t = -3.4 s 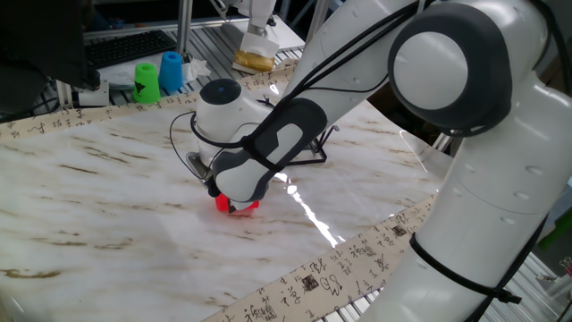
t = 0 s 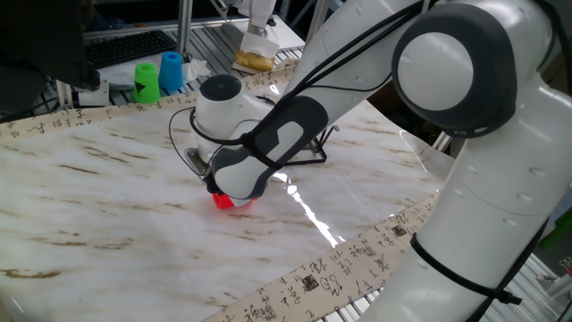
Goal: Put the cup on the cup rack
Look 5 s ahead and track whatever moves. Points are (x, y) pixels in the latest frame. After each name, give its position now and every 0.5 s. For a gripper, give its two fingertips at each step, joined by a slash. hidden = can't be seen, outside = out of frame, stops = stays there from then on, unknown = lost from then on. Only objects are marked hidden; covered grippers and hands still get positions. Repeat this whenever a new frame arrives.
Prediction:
gripper: (231, 209)/(213, 184) (220, 193)/(220, 193) (220, 192)/(220, 192) (220, 192)/(220, 192) (220, 192)/(220, 192) (220, 192)/(220, 192) (220, 192)/(220, 192) (235, 199)/(213, 177) (237, 182)/(210, 163) (237, 176)/(210, 158) (236, 178)/(212, 157)

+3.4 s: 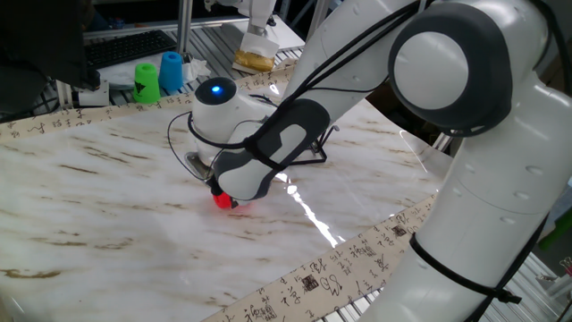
gripper: (227, 199)/(217, 186) (236, 192)/(211, 171) (237, 176)/(209, 159) (237, 177)/(211, 157) (235, 181)/(212, 159) (234, 185)/(212, 162) (235, 187)/(213, 164) (236, 193)/(217, 169) (236, 193)/(217, 169) (236, 193)/(216, 169) (241, 197)/(219, 176)

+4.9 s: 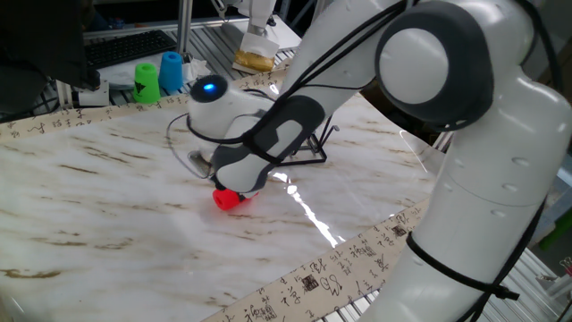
red plastic cup: (236, 192) (234, 192) (233, 191) (232, 191) (232, 191) (232, 189) (230, 176) (228, 163) (229, 153) (236, 143) (241, 138)
gripper: (239, 197)/(218, 174) (242, 201)/(220, 182) (242, 202)/(220, 182) (242, 201)/(220, 182) (242, 201)/(220, 182) (242, 201)/(220, 182) (237, 194)/(223, 182) (236, 174)/(219, 164) (236, 160)/(216, 151) (244, 147)/(223, 141) (252, 143)/(230, 139)

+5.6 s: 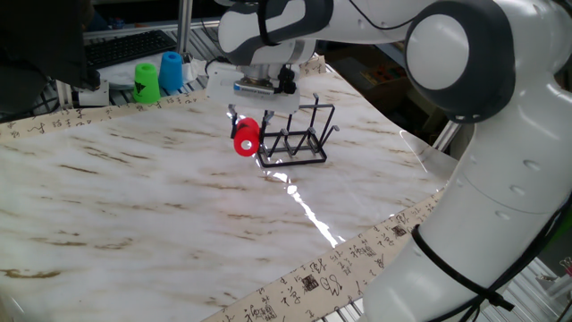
red plastic cup: (247, 137) (249, 134) (251, 130) (253, 127) (252, 127) (252, 128) (252, 128) (256, 128) (266, 127) (279, 129) (281, 131)
gripper: (258, 142)/(236, 139) (260, 139)/(238, 135) (262, 134)/(241, 130) (263, 132)/(241, 127) (262, 132)/(241, 126) (261, 132)/(241, 126) (260, 133)/(241, 125) (264, 132)/(245, 123) (276, 130)/(257, 122) (286, 135)/(269, 124) (288, 135)/(270, 125)

